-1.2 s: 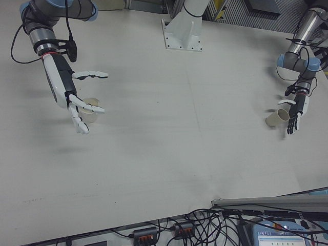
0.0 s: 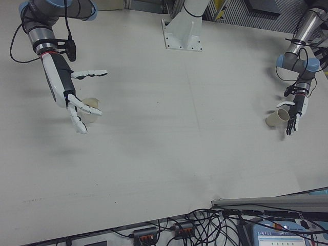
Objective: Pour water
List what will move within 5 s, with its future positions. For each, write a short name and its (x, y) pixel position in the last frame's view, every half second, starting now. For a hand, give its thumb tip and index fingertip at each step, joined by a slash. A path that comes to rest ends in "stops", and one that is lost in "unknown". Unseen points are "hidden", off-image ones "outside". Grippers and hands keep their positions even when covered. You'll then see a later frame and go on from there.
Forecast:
cream paper cup with spout: (89, 109) (89, 109) (89, 109) (89, 109) (89, 109) (89, 109) (89, 109) (89, 109) (89, 109) (89, 109) (95, 105)
beige cylindrical cup: (277, 117) (277, 117) (276, 117) (274, 116) (273, 114) (276, 110) (280, 106) (282, 104) (284, 103) (286, 101) (287, 99)
left robot hand: (107, 73)/(102, 114) (104, 71)/(99, 114) (102, 69)/(95, 116) (100, 67)/(92, 118) (100, 67)/(90, 118) (88, 80)/(81, 121) (74, 95)/(71, 124) (73, 101)/(70, 125) (81, 99)/(77, 126) (90, 96)/(84, 127) (97, 92)/(94, 119)
right robot hand: (277, 107)/(295, 131) (274, 109)/(292, 133) (271, 109)/(286, 134) (268, 109)/(280, 134) (263, 108)/(271, 119) (265, 106)/(273, 114) (269, 103)/(276, 110) (272, 101)/(279, 108) (273, 100)/(281, 106) (275, 99)/(283, 105) (276, 97)/(284, 103)

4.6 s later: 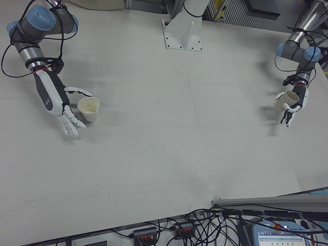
cream paper cup with spout: (89, 109) (97, 104) (105, 98) (124, 86) (180, 51) (214, 30) hidden hidden hidden (92, 104) (54, 122)
beige cylindrical cup: (286, 101) (287, 99) (288, 97) (284, 96) (261, 98) (247, 99) (247, 100) (251, 101) (264, 102) (276, 104) (288, 104)
left robot hand: (92, 95)/(86, 127) (98, 91)/(97, 117) (105, 87)/(108, 107) (123, 76)/(130, 93) (176, 44)/(190, 63) (217, 36)/(233, 54) (239, 64)/(248, 77) (230, 84)/(235, 94) (155, 84)/(157, 99) (97, 92)/(99, 109) (62, 110)/(64, 126)
right robot hand: (276, 98)/(284, 105) (276, 96)/(285, 102) (277, 94)/(285, 100) (272, 93)/(280, 99) (250, 94)/(256, 101) (236, 95)/(241, 103) (236, 95)/(241, 103) (240, 96)/(245, 104) (254, 98)/(260, 106) (267, 100)/(273, 107) (278, 100)/(285, 107)

